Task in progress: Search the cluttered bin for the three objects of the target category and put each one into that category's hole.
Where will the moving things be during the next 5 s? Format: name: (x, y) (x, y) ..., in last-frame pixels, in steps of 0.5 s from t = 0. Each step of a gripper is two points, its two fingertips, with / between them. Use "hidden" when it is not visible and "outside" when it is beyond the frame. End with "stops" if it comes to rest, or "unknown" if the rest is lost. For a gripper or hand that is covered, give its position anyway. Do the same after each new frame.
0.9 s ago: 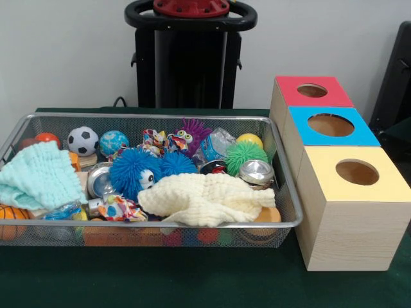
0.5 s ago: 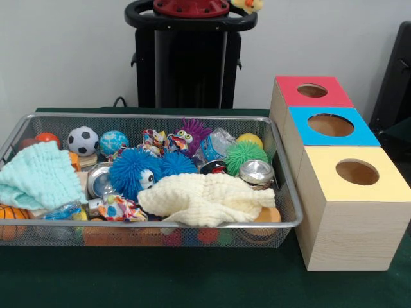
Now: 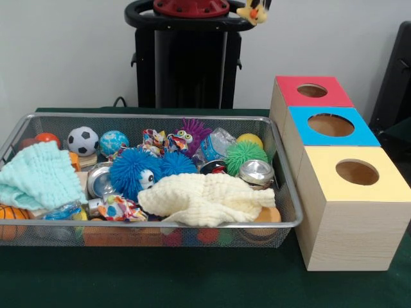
yellow plush duck: (252, 11) (265, 21) (280, 34) (290, 53) (296, 72) (298, 79) (303, 70) (308, 60) (304, 61) (299, 62) (298, 61)
gripper: (258, 11)/(258, 11) (269, 20)/(269, 20) (284, 29)/(283, 29) (294, 49)/(294, 49) (300, 73)/(300, 73) (302, 80)/(301, 79) (306, 71)/(305, 70) (312, 58)/(312, 58) (310, 62)/(309, 62) (302, 61)/(301, 60) (301, 60)/(301, 60)

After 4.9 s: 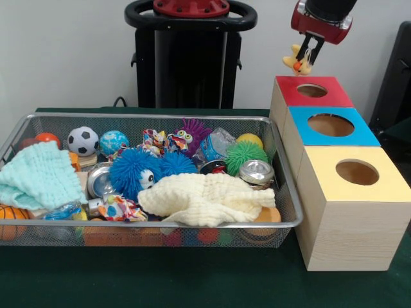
yellow plush duck: (298, 61) (298, 62) (297, 67) (299, 69) (300, 70) (312, 82) (314, 87) (313, 85) stops
gripper: (301, 60)/(301, 60) (302, 60)/(301, 60) (301, 67)/(300, 67) (303, 71)/(302, 71) (305, 72)/(304, 71) (318, 83)/(318, 83) (318, 91)/(317, 91) (327, 95)/(308, 86) (329, 97)/(310, 88) (331, 96)/(311, 88) (337, 56)/(316, 47)

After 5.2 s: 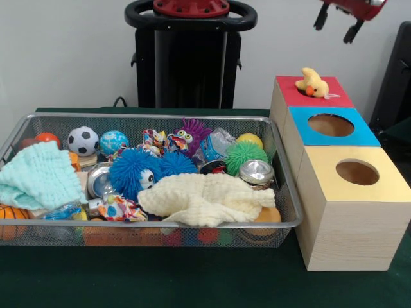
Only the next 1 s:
gripper: (339, 39)/(317, 30) outside outside

